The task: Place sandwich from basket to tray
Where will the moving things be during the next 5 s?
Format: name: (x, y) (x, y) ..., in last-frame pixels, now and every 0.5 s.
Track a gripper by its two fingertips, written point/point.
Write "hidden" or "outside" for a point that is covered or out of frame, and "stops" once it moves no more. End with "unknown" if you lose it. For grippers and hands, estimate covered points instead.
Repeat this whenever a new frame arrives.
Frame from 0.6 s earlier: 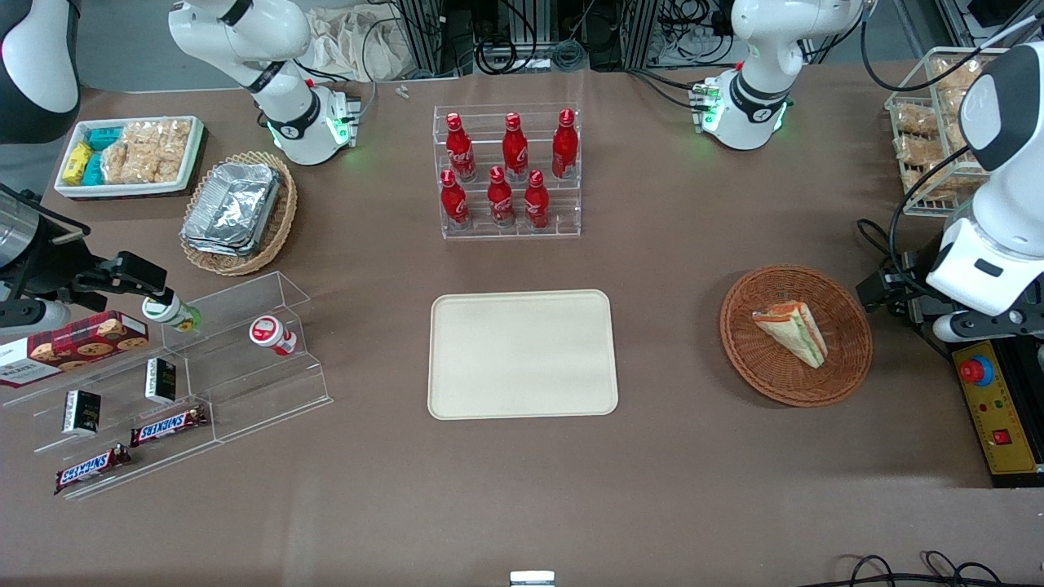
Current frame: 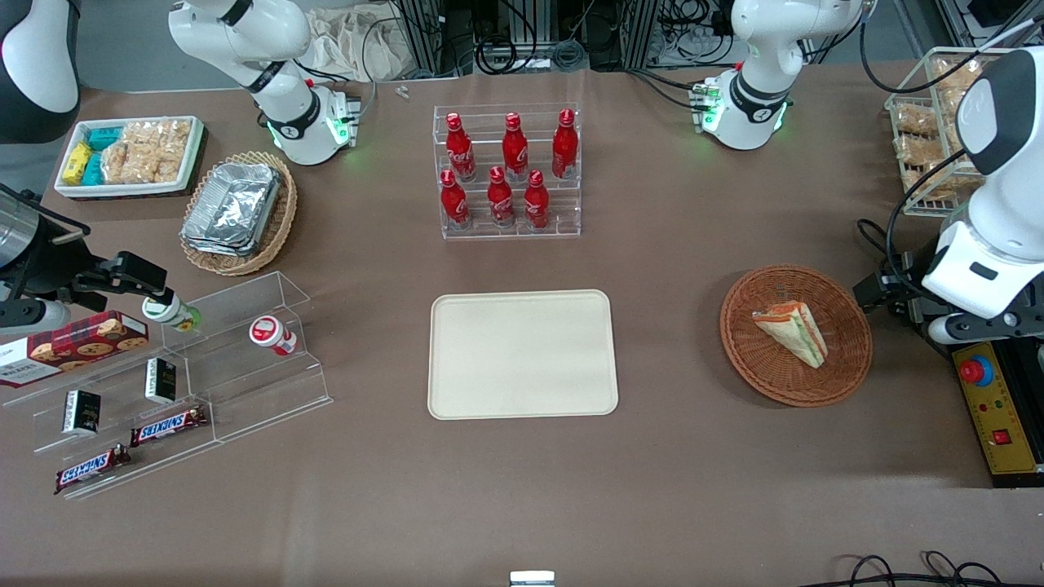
triangular sandwich: (793, 331) (793, 331) (793, 331) (793, 331) (793, 331) (793, 331) (793, 331) (796, 330) (801, 330) (760, 327) (695, 322)
gripper: (863, 310)/(929, 301) (848, 311)/(908, 299) (816, 315)/(859, 287) (798, 337)/(832, 307) (791, 337)/(820, 307) (794, 341)/(820, 311) (787, 337)/(813, 307) (783, 335)/(803, 311) (792, 330)/(797, 324) (806, 322)/(812, 317) (710, 307)/(717, 303)

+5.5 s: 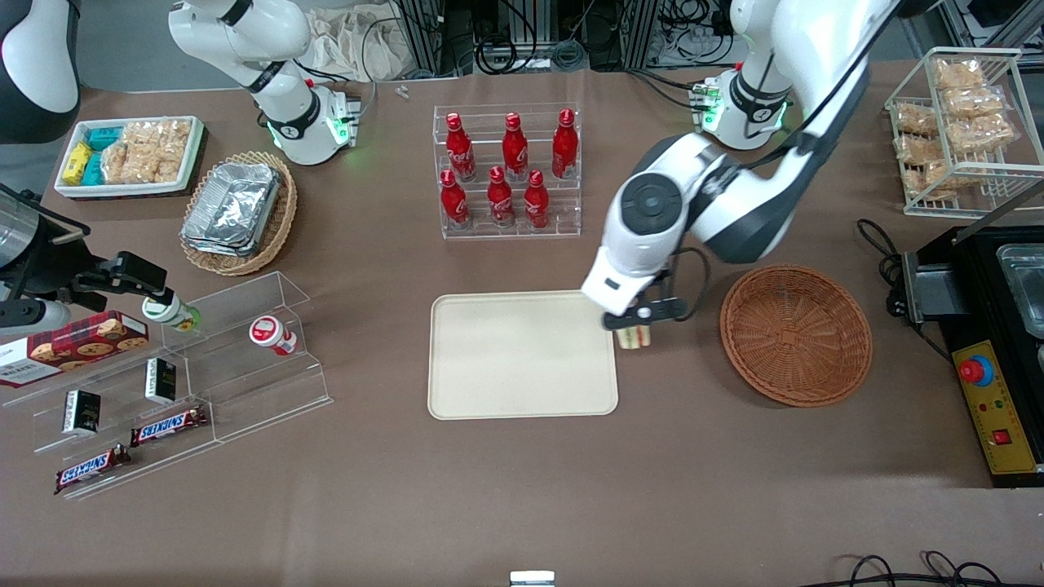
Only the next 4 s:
triangular sandwich: (633, 318) (596, 342) (586, 347) stops
gripper: (616, 294)/(624, 292) (586, 322)/(593, 322) (577, 331)/(589, 331) (578, 334)/(622, 332) (673, 347)/(725, 329) (759, 328)/(811, 298) (832, 323)/(884, 296) (865, 306)/(921, 285) (876, 289)/(933, 272)

